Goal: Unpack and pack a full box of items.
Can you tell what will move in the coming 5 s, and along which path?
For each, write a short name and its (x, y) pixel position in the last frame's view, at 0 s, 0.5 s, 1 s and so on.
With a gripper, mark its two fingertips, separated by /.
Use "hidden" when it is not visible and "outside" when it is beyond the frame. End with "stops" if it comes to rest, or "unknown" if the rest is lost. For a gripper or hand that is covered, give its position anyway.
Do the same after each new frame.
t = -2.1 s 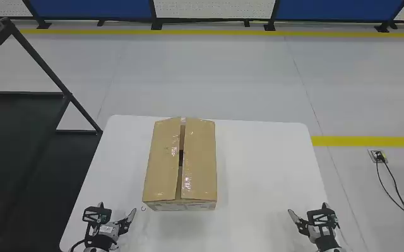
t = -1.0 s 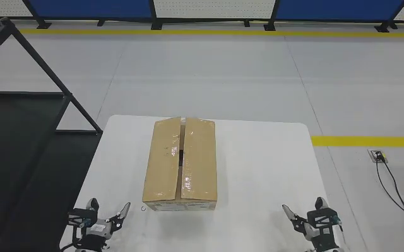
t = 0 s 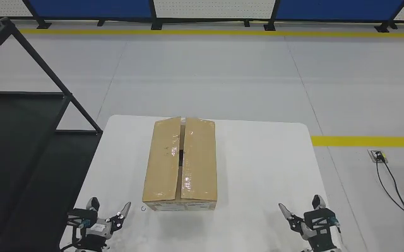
brown cardboard box: (181, 164) (181, 164) (181, 164) (186, 165) (187, 165) (189, 164) (191, 163) (193, 162) (196, 161) stops
clear packing tape strip: (184, 119) (184, 119) (184, 119) (180, 120) (178, 120) (175, 120) (171, 121) (168, 122) stops
robot's left gripper: (91, 199)/(132, 204) (94, 192)/(133, 195) (109, 190)/(147, 196) (120, 191)/(158, 201) (126, 193)/(164, 205) (135, 192)/(173, 206) (151, 189)/(187, 208) (153, 186)/(188, 205) (173, 184)/(206, 210) (175, 181)/(209, 208) (98, 183)/(137, 191)
robot's right gripper: (277, 206)/(318, 196) (274, 200)/(315, 191) (270, 200)/(311, 190) (266, 206)/(306, 191) (263, 212)/(303, 194) (255, 214)/(295, 193) (253, 217)/(293, 194) (255, 214)/(297, 193) (262, 213)/(306, 195) (266, 215)/(310, 197) (237, 219)/(274, 193)

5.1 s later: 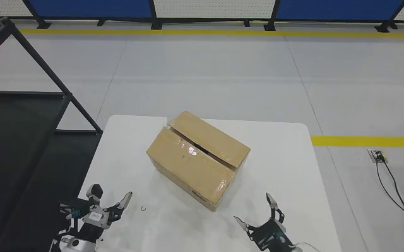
robot's left gripper: (94, 185)/(133, 194) (97, 176)/(134, 182) (103, 156)/(139, 159) (106, 152)/(141, 155) (114, 149)/(148, 153) (125, 152)/(158, 160) (132, 155)/(164, 167) (107, 157)/(145, 164) (106, 155)/(144, 165) (126, 158)/(161, 173) (134, 163)/(168, 182)
robot's right gripper: (232, 220)/(269, 192) (219, 223)/(253, 194) (205, 212)/(242, 191) (210, 200)/(248, 185) (225, 192)/(264, 182) (225, 206)/(260, 182) (229, 211)/(262, 183) (230, 218)/(264, 186) (229, 217)/(262, 184) (229, 206)/(255, 176) (231, 206)/(254, 176)

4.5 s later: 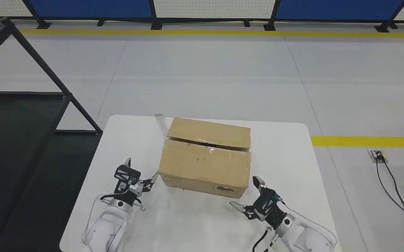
robot's left gripper: (126, 158)/(161, 173) (134, 163)/(168, 182) (116, 159)/(153, 168) (136, 158)/(170, 172) (118, 159)/(155, 167) (115, 143)/(151, 157) (117, 146)/(152, 156) (119, 154)/(154, 163) (132, 158)/(165, 173) (133, 161)/(166, 177) (109, 161)/(146, 169)
robot's right gripper: (229, 206)/(255, 176) (231, 206)/(254, 176) (228, 206)/(250, 174) (234, 208)/(257, 177) (236, 206)/(260, 176) (248, 224)/(282, 190) (247, 212)/(280, 184) (230, 201)/(256, 171) (226, 215)/(249, 180) (238, 200)/(266, 172) (238, 196)/(266, 170)

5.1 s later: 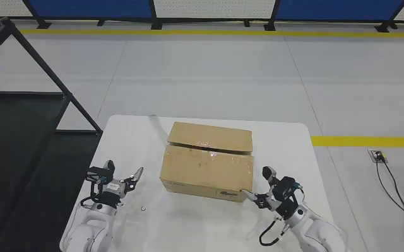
clear packing tape strip: (158, 129) (158, 129) (158, 129) (158, 129) (158, 129) (158, 129) (157, 129) (157, 129) (149, 132) (141, 137) (136, 142)
robot's left gripper: (108, 162)/(145, 169) (114, 150)/(148, 153) (124, 142)/(153, 140) (149, 147)/(153, 128) (155, 147)/(151, 123) (160, 140)/(154, 116) (167, 136)/(159, 113) (159, 125)/(145, 106) (143, 122)/(124, 105) (121, 127)/(96, 113) (111, 139)/(85, 126)
robot's right gripper: (240, 193)/(265, 167) (244, 194)/(267, 166) (254, 203)/(280, 175) (251, 205)/(277, 176) (253, 207)/(279, 181) (249, 207)/(276, 180) (254, 209)/(281, 184) (254, 210)/(281, 184) (252, 212)/(279, 184) (251, 212)/(277, 183) (247, 212)/(273, 181)

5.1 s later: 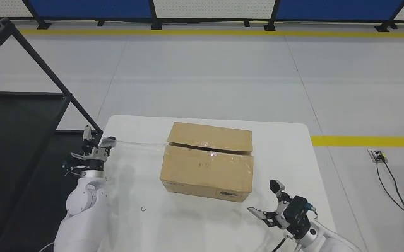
robot's left gripper: (111, 139)/(85, 126) (107, 149)/(82, 134) (94, 159)/(69, 144) (90, 161)/(63, 146) (73, 163)/(41, 151) (79, 152)/(45, 142) (98, 161)/(67, 149) (116, 161)/(89, 144) (123, 170)/(97, 151) (128, 170)/(103, 150) (134, 165)/(105, 145)
robot's right gripper: (247, 211)/(272, 180) (243, 210)/(268, 177) (241, 210)/(265, 176) (240, 212)/(264, 177) (240, 212)/(263, 177) (252, 218)/(269, 176) (256, 216)/(272, 175) (261, 192)/(267, 163) (256, 171)/(256, 154) (259, 184)/(251, 159) (261, 229)/(251, 187)

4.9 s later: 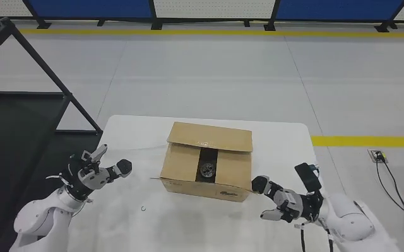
brown cardboard box: (207, 162) (206, 169) (205, 175) (205, 176) (205, 176) (205, 176) (205, 175) (206, 168) (206, 165) (206, 167) (205, 172)
robot's left gripper: (131, 164)/(102, 145) (151, 183)/(130, 163) (159, 195)/(146, 173) stops
robot's right gripper: (263, 218)/(253, 180) (256, 245)/(248, 202) (255, 227)/(247, 195) (262, 198)/(250, 178) (255, 164)/(243, 166) (248, 147)/(240, 155) (248, 122)/(238, 133) (239, 107)/(235, 119) (238, 100)/(236, 115) (232, 96)/(239, 114) (228, 100)/(238, 118)

